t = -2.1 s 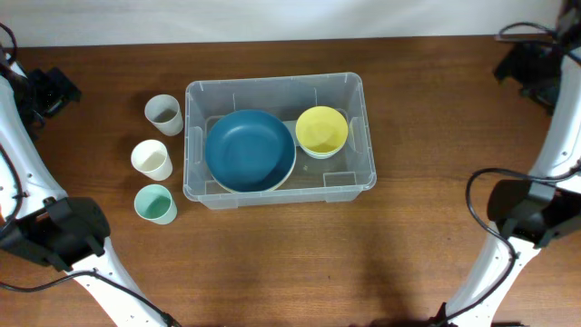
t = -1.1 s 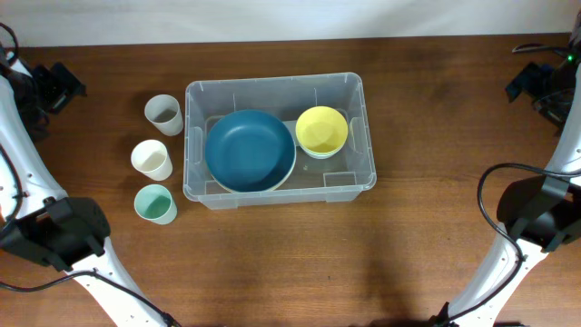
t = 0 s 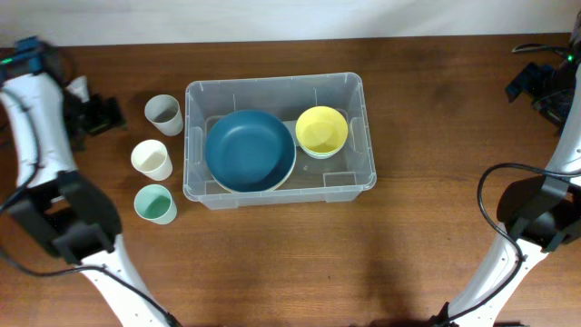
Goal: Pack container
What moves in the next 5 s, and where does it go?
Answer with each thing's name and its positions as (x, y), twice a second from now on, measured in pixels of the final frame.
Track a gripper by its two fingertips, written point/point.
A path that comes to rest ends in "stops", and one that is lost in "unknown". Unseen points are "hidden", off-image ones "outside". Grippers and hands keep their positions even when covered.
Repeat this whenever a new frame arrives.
cream cup: (152, 160) (152, 160) (152, 160) (152, 160) (140, 162) (119, 163) (151, 154) (238, 147) (325, 140) (335, 156) (327, 164)
robot's left gripper: (86, 145)/(126, 126) (103, 136)/(149, 127) (106, 166)/(149, 155) (113, 164)/(150, 154) (119, 164)/(123, 163) (102, 169)/(102, 169) (71, 122)/(71, 122) (171, 64)/(171, 64) (324, 124)/(324, 124) (319, 147)/(319, 147) (312, 155)/(312, 155)

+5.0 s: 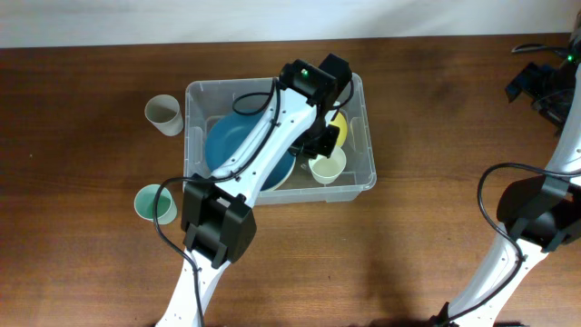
grey cup: (164, 114) (164, 114) (164, 114) (164, 114) (164, 114) (164, 114) (164, 114) (165, 114) (163, 118) (144, 80) (227, 78)
robot's left gripper: (312, 155)/(312, 155) (315, 146)/(315, 146) (291, 144)/(315, 151) (238, 80)/(286, 85) (108, 93)/(152, 72) (115, 108)/(153, 87) (124, 130)/(160, 110) (134, 126)/(152, 116) (149, 124)/(149, 124) (118, 93)/(118, 93) (225, 66)/(226, 65)

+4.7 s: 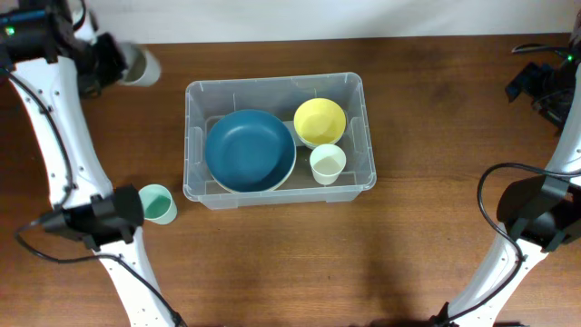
grey cup: (137, 65) (287, 86) (320, 138) (322, 144) (325, 153) (329, 160) stops
robot's left gripper: (126, 72)/(127, 71) (278, 92)/(279, 92) (305, 139)/(305, 139) (307, 141)/(309, 142) (316, 145)/(318, 146) (301, 139)/(329, 149) (228, 92)/(275, 96) (68, 119)/(115, 89) (81, 225)/(116, 184) (118, 229)/(153, 196) (118, 232)/(153, 201)

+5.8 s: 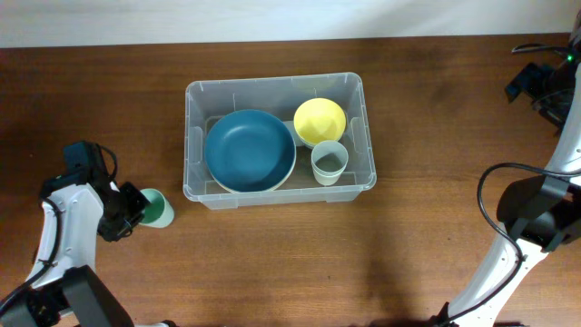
mint green cup: (153, 208) (189, 177) (225, 147) (311, 144) (318, 142) (321, 145) (324, 151) (329, 157) stops
robot's left gripper: (137, 218)/(137, 218) (117, 195)/(117, 195) (140, 129)/(140, 129) (291, 140)/(291, 140) (303, 137)/(303, 137) (303, 142)/(303, 142) (305, 146)/(305, 146) (285, 143)/(327, 150) (222, 144)/(267, 141) (187, 146)/(233, 136) (190, 133)/(237, 140)

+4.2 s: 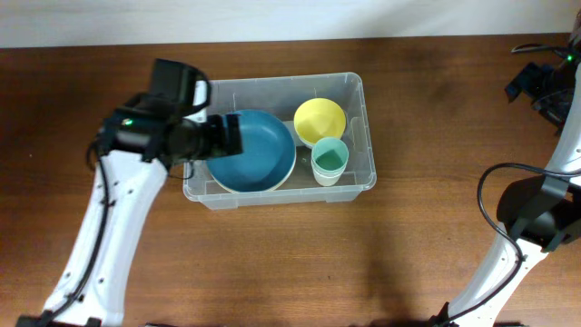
robot's left gripper: (192, 146)/(239, 137) (186, 152)/(233, 142) (197, 120)/(242, 136) (179, 147)/(227, 167) (168, 188)/(219, 204) (162, 197)/(214, 210) (164, 203)/(212, 216) stops
robot's right gripper: (512, 102)/(552, 131) (512, 102)/(552, 131) (512, 102)/(552, 131) (512, 102)/(552, 131) (512, 102)/(552, 131) (512, 102)/(552, 131) (512, 102)/(552, 131) (512, 102)/(552, 131) (512, 102)/(552, 131) (514, 100)/(556, 130) (541, 78)/outside

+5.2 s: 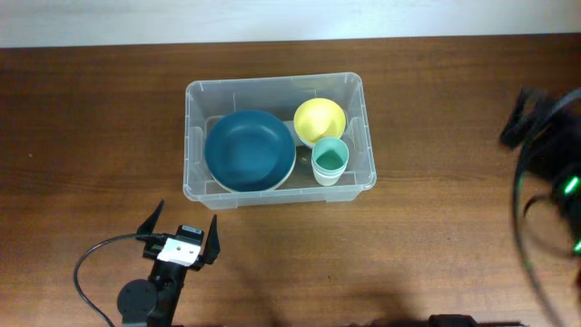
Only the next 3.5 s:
robot's right gripper: (514, 100)/(573, 130) (449, 163)/(500, 172) (427, 187)/(479, 185) (414, 191)/(465, 184) (402, 200)/(449, 195) stops

